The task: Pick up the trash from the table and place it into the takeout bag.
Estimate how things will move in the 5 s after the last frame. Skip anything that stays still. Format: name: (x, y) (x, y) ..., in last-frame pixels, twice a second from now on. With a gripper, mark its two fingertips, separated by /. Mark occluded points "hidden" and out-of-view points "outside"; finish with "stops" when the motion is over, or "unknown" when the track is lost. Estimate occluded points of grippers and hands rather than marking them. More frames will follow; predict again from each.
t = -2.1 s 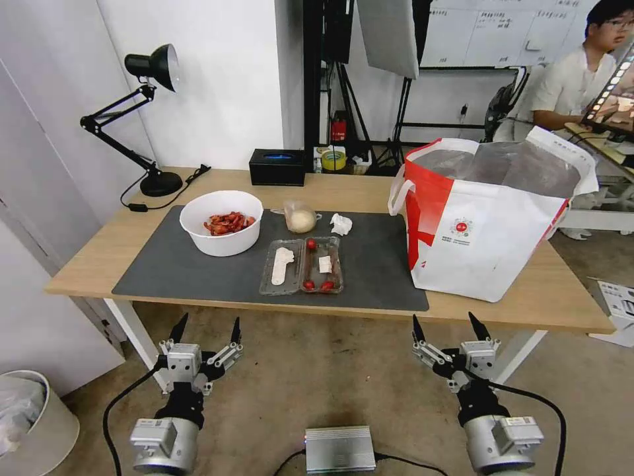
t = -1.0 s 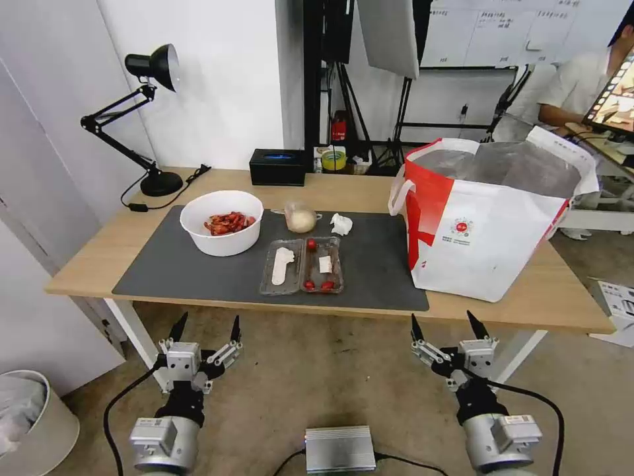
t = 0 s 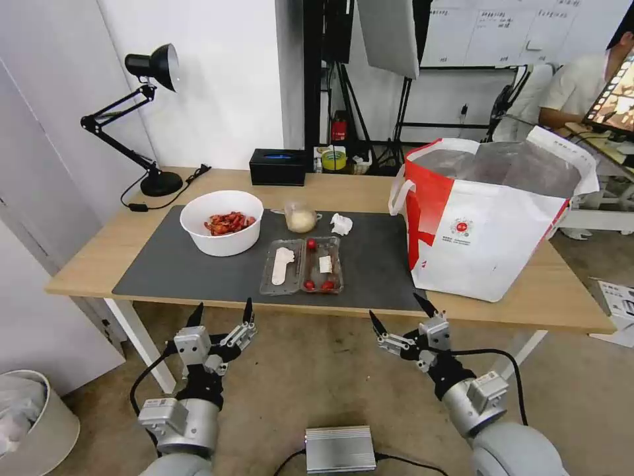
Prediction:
robot's left gripper: (201, 307)/(250, 300) (205, 306)/(253, 296) (234, 308)/(267, 287) (255, 307)/(275, 279) (253, 306)/(269, 275) (267, 303)/(286, 274) (280, 300)/(299, 273) (284, 301)/(305, 274) (289, 298)/(309, 271) (282, 295)/(302, 267) (279, 291)/(297, 261)
robot's right gripper: (415, 297)/(371, 314) (416, 294)/(371, 310) (412, 293)/(367, 310) (417, 292)/(372, 308) (413, 291)/(370, 308) (419, 288)/(376, 304) (426, 287)/(383, 302) (431, 289)/(388, 303) (433, 292)/(390, 306) (430, 297)/(387, 310) (433, 300)/(390, 313)

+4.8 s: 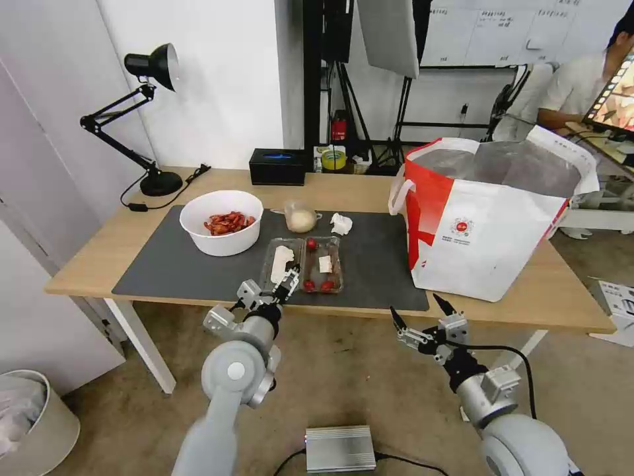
clear plastic clamshell box with cherry tomatoes: (302, 265) (301, 263) (302, 262) (305, 260) (309, 258) (318, 258) (322, 260) stops
robot's left gripper: (280, 294)/(299, 265) (276, 289)/(293, 259) (273, 284)/(290, 254) (274, 278)/(290, 248) (280, 273)/(297, 243) (300, 273)/(319, 244) (308, 275)/(332, 248) (277, 251)/(312, 248) (297, 251)/(311, 257) (316, 258)/(317, 258) (318, 265)/(319, 266)
robot's right gripper: (435, 297)/(392, 310) (430, 302)/(387, 314) (429, 303)/(386, 316) (428, 305)/(385, 319) (428, 302)/(384, 316) (430, 303)/(386, 317) (432, 303)/(387, 317) (431, 300)/(387, 315) (433, 294)/(389, 306) (434, 291)/(392, 299) (419, 295)/(385, 291)

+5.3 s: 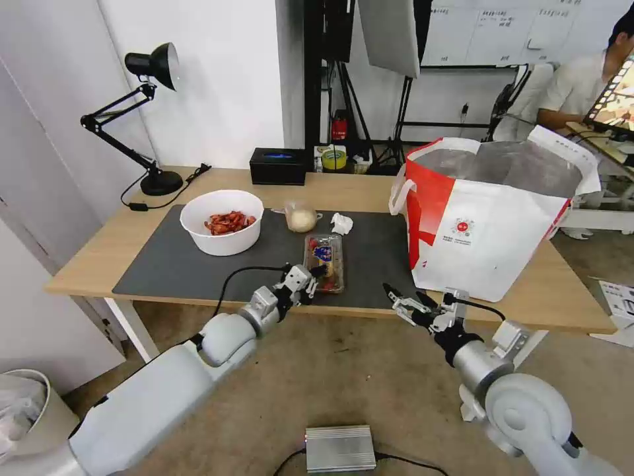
robot's right gripper: (416, 294)/(384, 287) (417, 281)/(389, 267) (404, 268)/(382, 248) (376, 263)/(355, 243) (361, 261)/(339, 241) (350, 257)/(326, 236) (341, 257)/(316, 238) (337, 258)/(312, 238) (332, 259)/(312, 243) (330, 256)/(323, 251) (331, 258)/(331, 258)

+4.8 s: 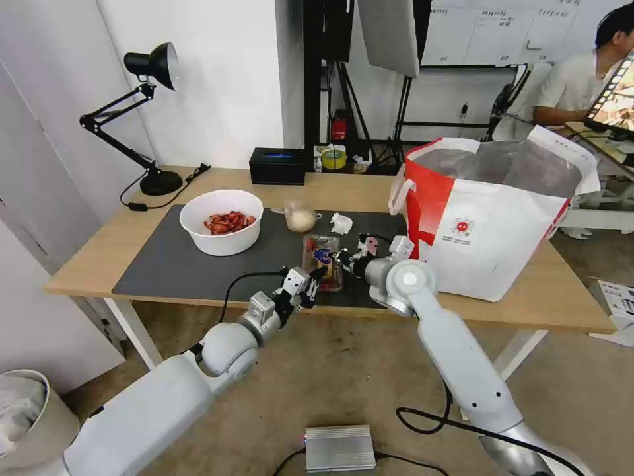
clear plastic clamshell box with cherry tomatoes: (322, 264) (322, 264) (318, 263) (340, 232) (394, 143) (469, 118) (508, 146) (505, 161) (503, 163) hidden hidden
robot's left gripper: (326, 268)/(326, 268) (321, 264)/(321, 264) (279, 257)/(279, 257) (246, 278)/(266, 284) (228, 291)/(272, 303) (229, 291)/(274, 303) (234, 293)/(278, 305) (236, 293)/(280, 305) (237, 292)/(281, 305) (238, 294)/(282, 307) (230, 288)/(274, 300)
robot's right gripper: (330, 257)/(330, 257) (330, 257)/(330, 257) (327, 251)/(327, 251) (350, 215)/(350, 215) (408, 130)/(408, 129) (483, 103)/(482, 103) (528, 130)/(528, 130) (521, 149)/(521, 149) (516, 153)/(516, 153) (512, 159)/(492, 147) (462, 153)/(428, 144)

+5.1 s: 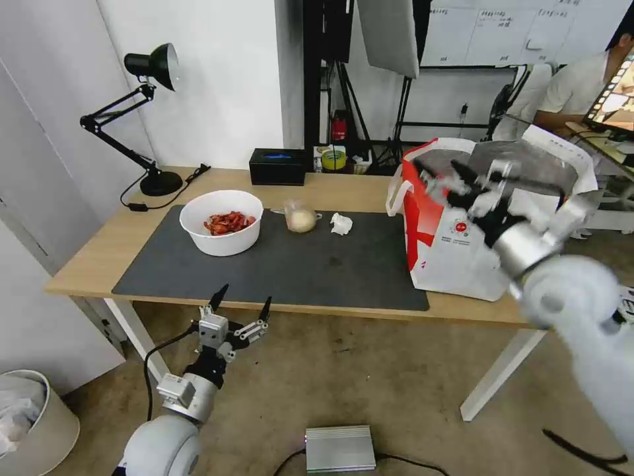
robot's left gripper: (226, 287)/(271, 299) (212, 290)/(257, 301) (208, 300)/(252, 311) (208, 301)/(252, 312) (216, 301)/(259, 313) (217, 304)/(261, 317) (215, 307)/(259, 319) stops
robot's right gripper: (452, 164)/(415, 164) (433, 237)/(393, 250) (438, 299)/(398, 308) (434, 308)/(395, 316) (420, 291)/(382, 299) (387, 243)/(351, 249) (364, 217)/(328, 221) (355, 213)/(321, 215) (357, 214)/(324, 215) (355, 218)/(323, 219) (353, 221)/(326, 223)

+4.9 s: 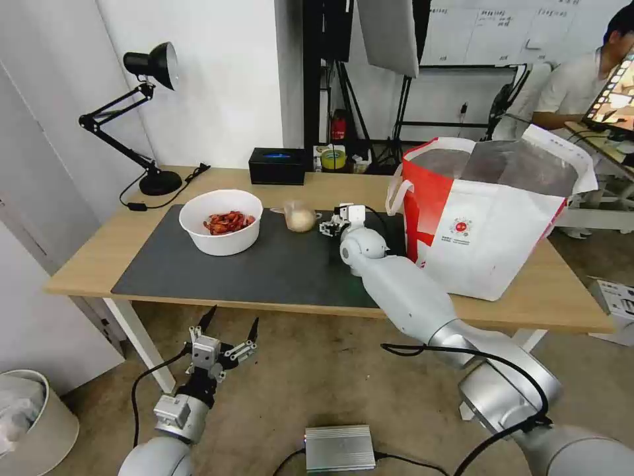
crumpled white tissue: (341, 224) (342, 223) (343, 224) (347, 216) (386, 173) (485, 117) (504, 139) hidden hidden hidden hidden
robot's left gripper: (214, 308)/(258, 320) (214, 308)/(258, 319) (213, 306)/(258, 317) (214, 305)/(259, 316) (216, 305)/(261, 316) (224, 306)/(269, 318) (223, 306)/(268, 318) (229, 304)/(274, 316) (227, 303)/(273, 316) (228, 305)/(273, 317) (223, 301)/(269, 313)
robot's right gripper: (354, 221)/(324, 222) (348, 224)/(334, 225) (342, 227)/(342, 227) (339, 225)/(339, 225) (375, 180)/(374, 180) (479, 118)/(479, 118) (494, 148)/(494, 148) (490, 175)/(490, 175) (497, 168)/(474, 164) (506, 152)/(461, 144) (436, 156)/(396, 163)

